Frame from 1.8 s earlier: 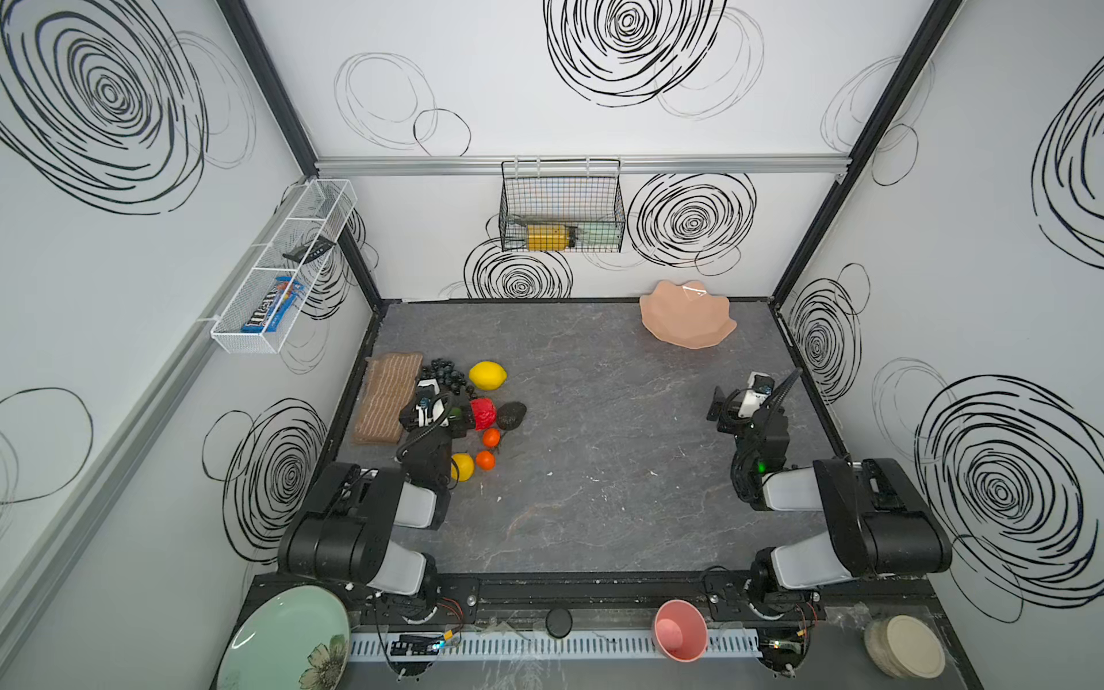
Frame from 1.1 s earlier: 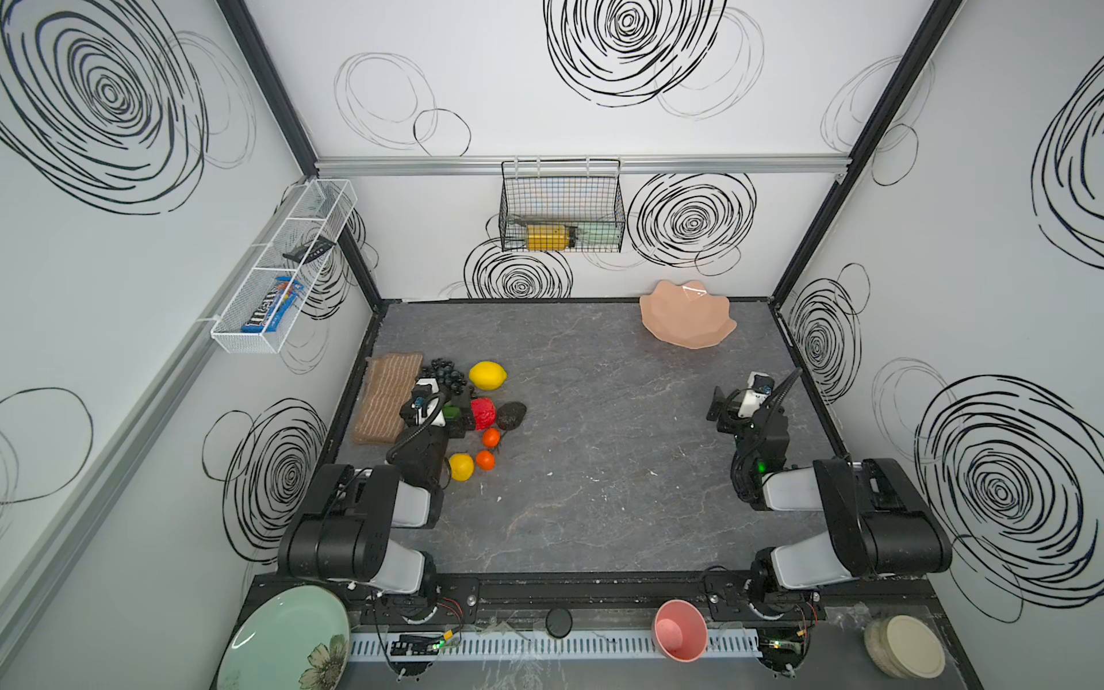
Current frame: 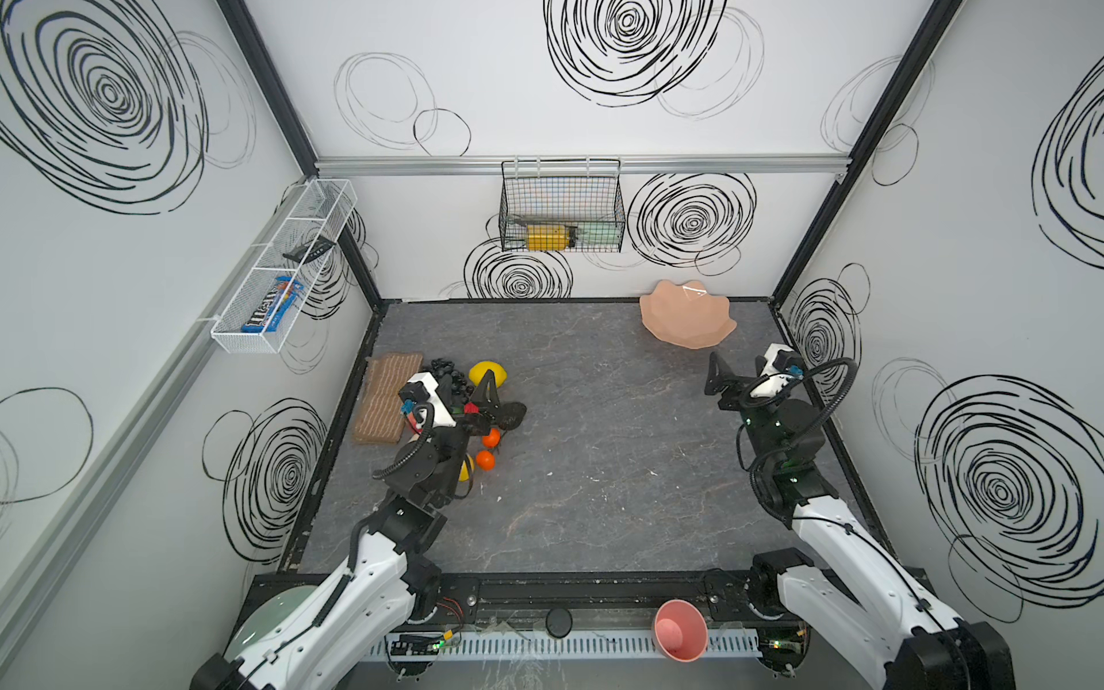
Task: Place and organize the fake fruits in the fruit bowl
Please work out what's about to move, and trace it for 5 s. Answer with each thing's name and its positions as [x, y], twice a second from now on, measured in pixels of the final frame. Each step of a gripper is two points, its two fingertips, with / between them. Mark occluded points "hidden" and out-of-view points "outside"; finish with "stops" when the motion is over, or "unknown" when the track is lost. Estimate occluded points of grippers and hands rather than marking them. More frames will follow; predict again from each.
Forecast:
pink scalloped fruit bowl: [688, 314] [688, 314] [688, 314] [688, 314] [684, 319] [663, 341] [623, 381] [592, 417] [590, 433] stops
robot's left gripper: [449, 375]/[489, 370] [467, 419]/[499, 412] [482, 419]/[515, 418] [480, 421]/[515, 419] [479, 421]/[514, 418] [480, 419]/[515, 417] [479, 419]/[513, 416] [478, 419]/[512, 416] [478, 419]/[512, 416] [473, 417]/[507, 413] [471, 412]/[508, 398]
robot's right gripper: [714, 354]/[755, 358] [728, 370]/[760, 390] [727, 333]/[746, 358] [709, 335]/[722, 354] [707, 345]/[712, 351] [704, 355]/[705, 355] [667, 387]/[668, 388] [639, 431]/[640, 433] [635, 440]/[639, 443] [629, 431]/[652, 442] [657, 420]/[687, 425]

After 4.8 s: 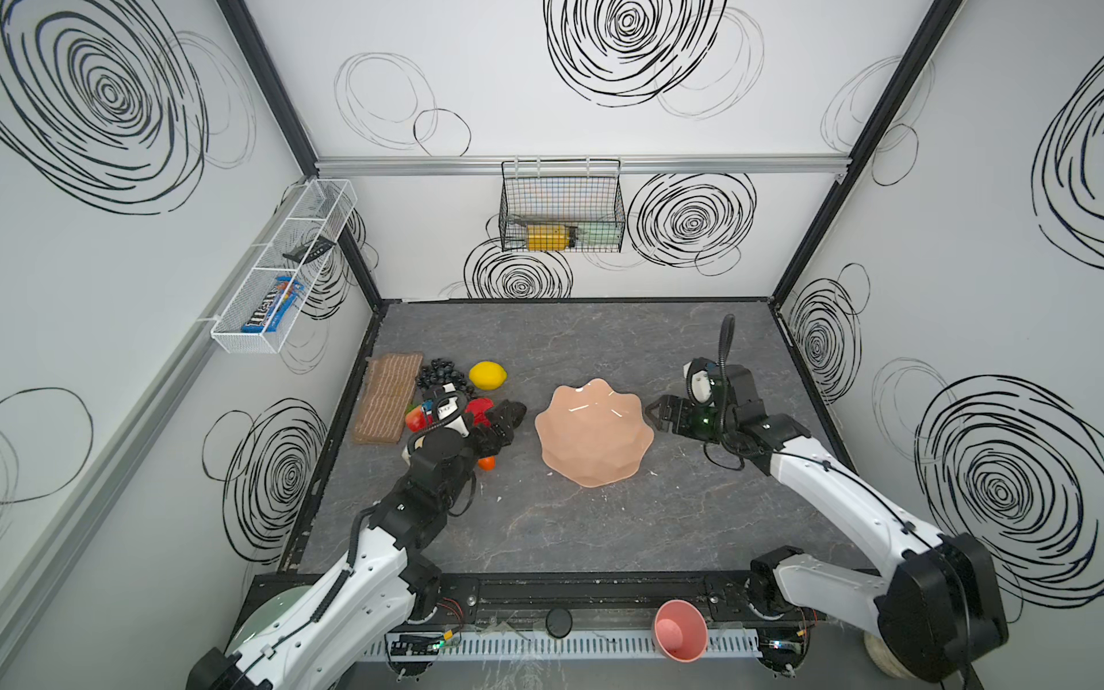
dark avocado: [511, 416] [511, 416] [511, 416] hidden hidden hidden hidden hidden hidden [604, 456] [617, 468]
robot's left gripper: [473, 414]/[507, 402] [473, 412]/[513, 400] [470, 407]/[511, 398] [496, 399]/[526, 399] [505, 405]/[530, 408] [502, 405]/[529, 408] [502, 413]/[525, 417] [501, 403]/[525, 404] [552, 417]/[574, 427] [604, 449]/[621, 471] [611, 454]/[628, 478]
robot's right gripper: [645, 411]/[674, 419] [663, 445]/[692, 448] [667, 436]/[696, 437] [668, 436]/[697, 437] [669, 435]/[698, 437] [669, 435]/[699, 437] [669, 435]/[699, 437] [670, 436]/[700, 440] [650, 425]/[675, 430] [609, 458]/[635, 457] [600, 470]/[623, 468]

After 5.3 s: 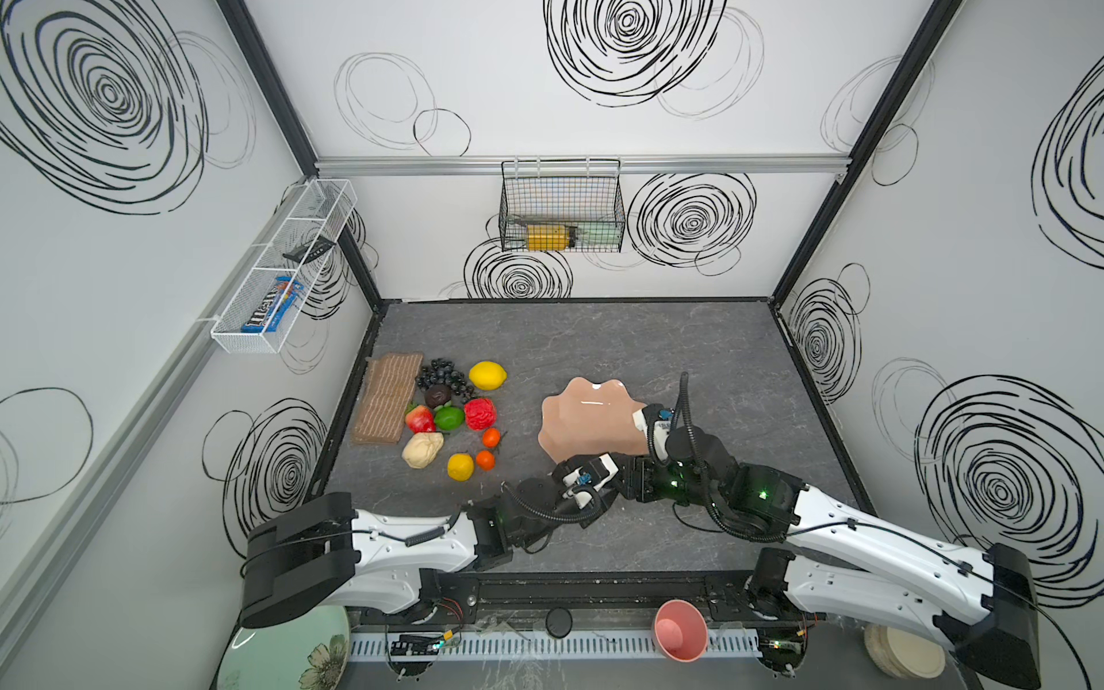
dark avocado: [618, 469] [621, 452] [612, 436] [607, 425] [606, 421] [608, 425] [610, 433] [608, 436] stops
robot's left gripper: [611, 455]/[628, 481] [581, 439]/[615, 483] [494, 425]/[539, 440] [479, 427]/[524, 436] [479, 427]/[525, 437] [481, 428]/[526, 438] [481, 428]/[526, 438] [481, 428]/[526, 438] [481, 428]/[527, 438] [482, 428]/[527, 438] [493, 424]/[538, 434]
robot's right gripper: [602, 470]/[619, 468] [612, 450]/[629, 448] [610, 423]/[629, 420] [595, 428]/[612, 426] [596, 424]/[614, 425] [593, 412]/[615, 413] [592, 410]/[616, 411] [589, 408]/[621, 407] [579, 432]/[616, 425] [583, 440]/[617, 431] [585, 425]/[622, 415]

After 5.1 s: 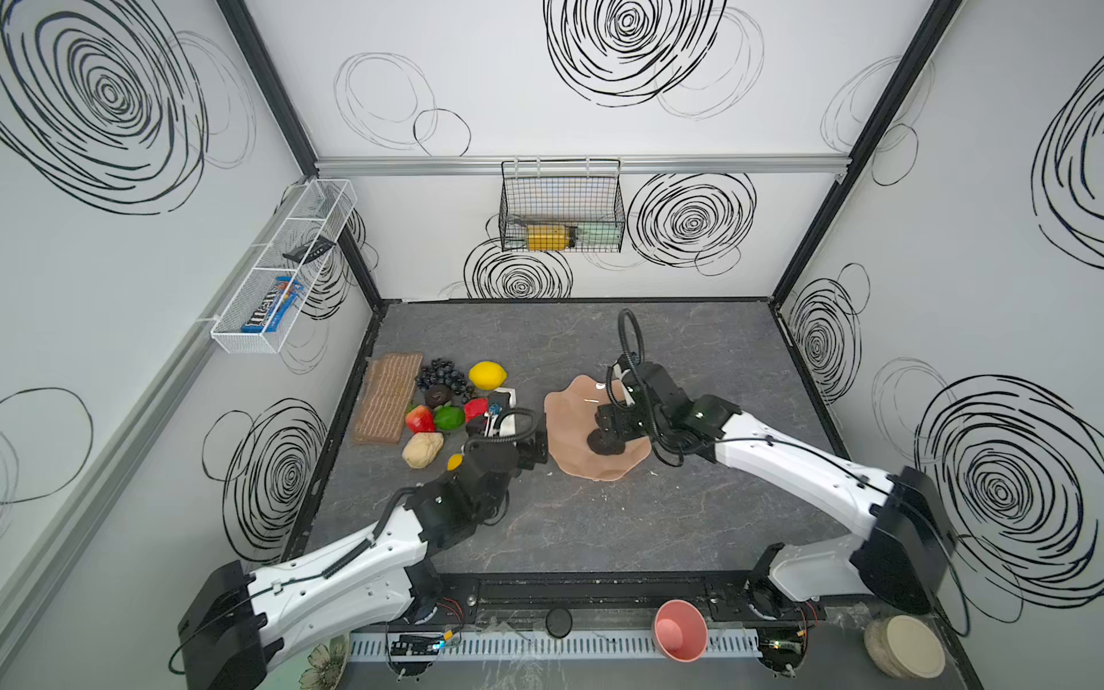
red apple: [481, 412] hidden hidden hidden hidden [547, 398] [612, 433] [621, 443] [625, 445] [628, 440] [631, 429]
robot's left gripper: [498, 410]/[544, 416] [468, 411]/[509, 402] [460, 412]/[499, 401] [465, 413]/[494, 404] [471, 411]/[495, 403] [534, 381]/[560, 386] [601, 423]/[620, 448] [622, 437]/[636, 465] [624, 434]/[638, 464] [616, 423]/[640, 466] [582, 387]/[617, 413]
robot's right gripper: [596, 418]/[634, 408] [629, 448]/[665, 438] [626, 447]/[660, 437] [627, 448]/[660, 438] [626, 448]/[660, 438] [635, 432]/[669, 427] [642, 422]/[670, 419] [624, 447]/[647, 439] [616, 458]/[639, 449] [620, 451]/[639, 443] [618, 441]/[639, 429]

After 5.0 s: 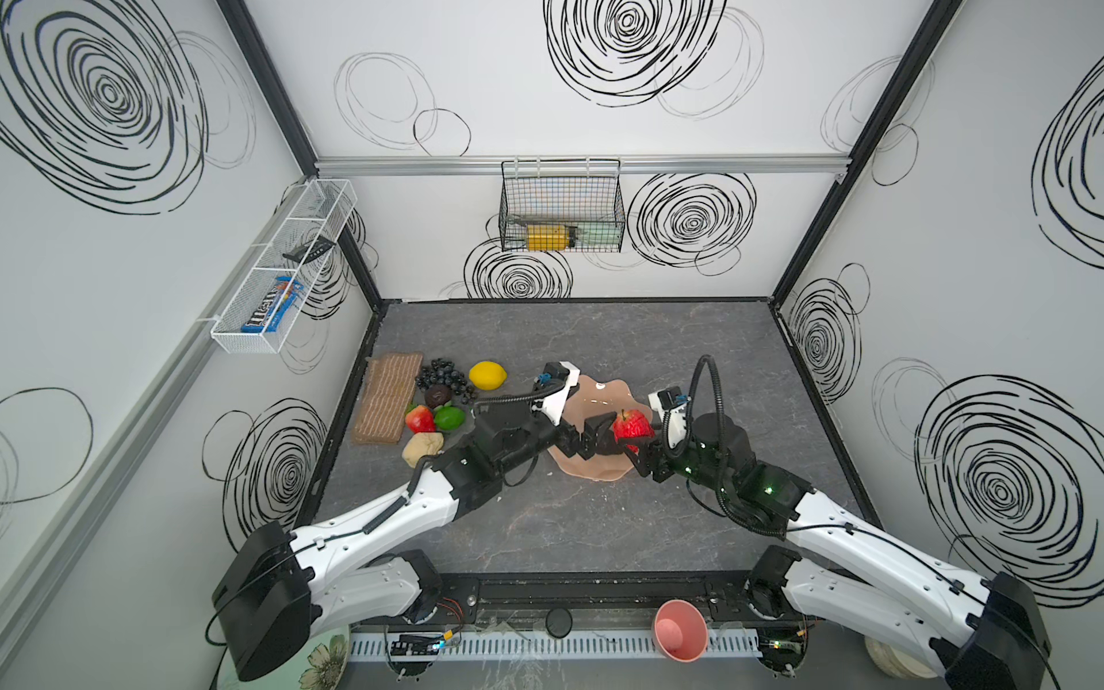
red apple: [631, 430] [624, 426] [621, 428] [615, 416] [603, 402] [597, 402] hidden hidden hidden [592, 417] [592, 417]
robot's left gripper: [580, 386]/[615, 415] [595, 413]/[623, 426] [605, 424]/[627, 433] [607, 421]/[627, 428] [593, 393]/[615, 399] [593, 402]/[615, 411] [585, 411]/[608, 420] [581, 413]/[609, 424] [578, 408]/[611, 421] [565, 380]/[602, 390] [494, 371]/[530, 361]
robot's right gripper: [620, 441]/[641, 430] [609, 442]/[630, 426] [604, 442]/[625, 425] [601, 444]/[632, 421] [620, 450]/[655, 431] [626, 459]/[662, 442] [626, 459]/[662, 442] [625, 460]/[661, 444] [623, 462]/[658, 445] [629, 454]/[664, 438] [633, 453]/[668, 438]

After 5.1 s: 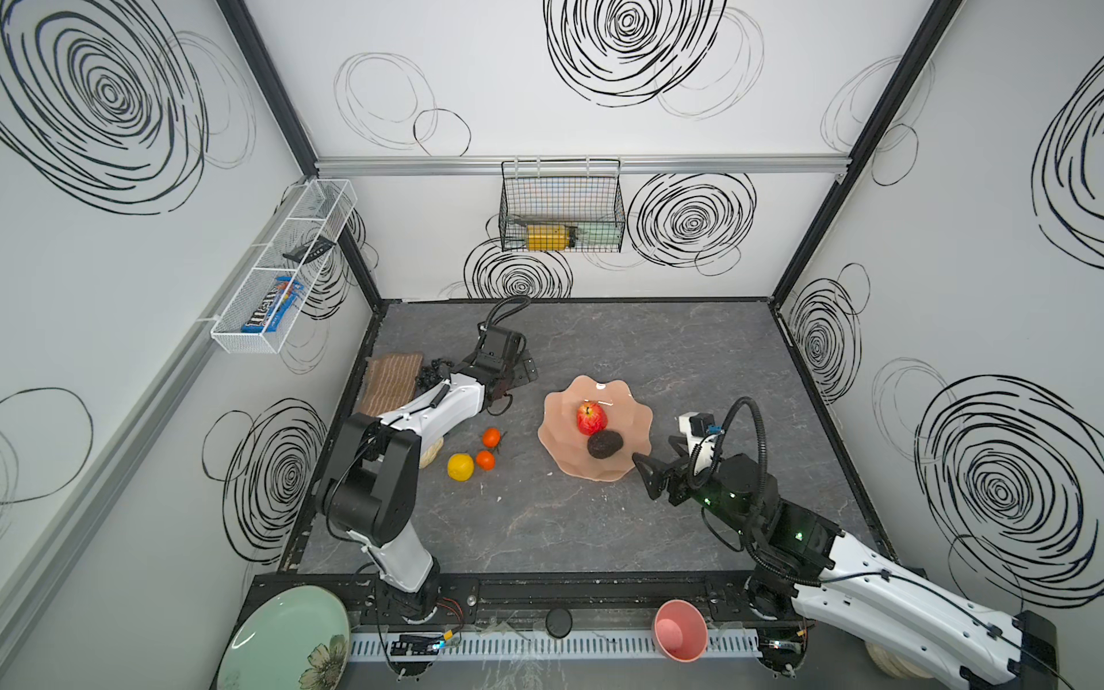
large yellow lemon: hidden hidden hidden hidden hidden [526, 355] [585, 421] [596, 436] [601, 437] [601, 426] [592, 428]
robot's left gripper: [491, 376]/[527, 363] [482, 385]/[516, 369] [481, 381]/[514, 365] [477, 376]/[508, 362] [483, 372]/[505, 363] [516, 362]/[541, 360] [577, 412]/[600, 429] [592, 426]/[613, 450] [595, 428]/[617, 454] [539, 413]/[578, 443] [474, 415]/[520, 425]
robot's right gripper: [634, 456]/[667, 440] [630, 460]/[663, 445] [627, 462]/[660, 448] [622, 464]/[655, 450] [622, 464]/[655, 450] [631, 442]/[665, 434] [619, 429]/[650, 424] [594, 438]/[618, 432] [592, 441]/[607, 435] [593, 423]/[613, 418] [571, 443]/[592, 430]

